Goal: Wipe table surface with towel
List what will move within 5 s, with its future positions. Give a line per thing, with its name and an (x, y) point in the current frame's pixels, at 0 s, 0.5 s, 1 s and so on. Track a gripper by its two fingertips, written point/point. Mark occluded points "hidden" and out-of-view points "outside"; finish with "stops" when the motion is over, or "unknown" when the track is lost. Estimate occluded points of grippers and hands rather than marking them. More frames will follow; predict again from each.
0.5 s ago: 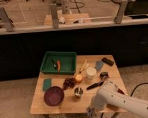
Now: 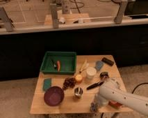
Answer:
blue-gray towel: (94, 107) (88, 106) (82, 105) (86, 110) (89, 106) (91, 99) (88, 98) (89, 105) (95, 108) (97, 103) (92, 100)
robot's right gripper: (96, 106)/(95, 106) (90, 102)/(89, 101) (83, 104)/(82, 103) (86, 109)/(85, 109) (95, 106)/(94, 105) (96, 98)/(96, 97) (90, 97)/(89, 96) (89, 104)/(89, 103) (96, 107)/(96, 106) (100, 102)/(99, 101) (93, 99)/(92, 98)

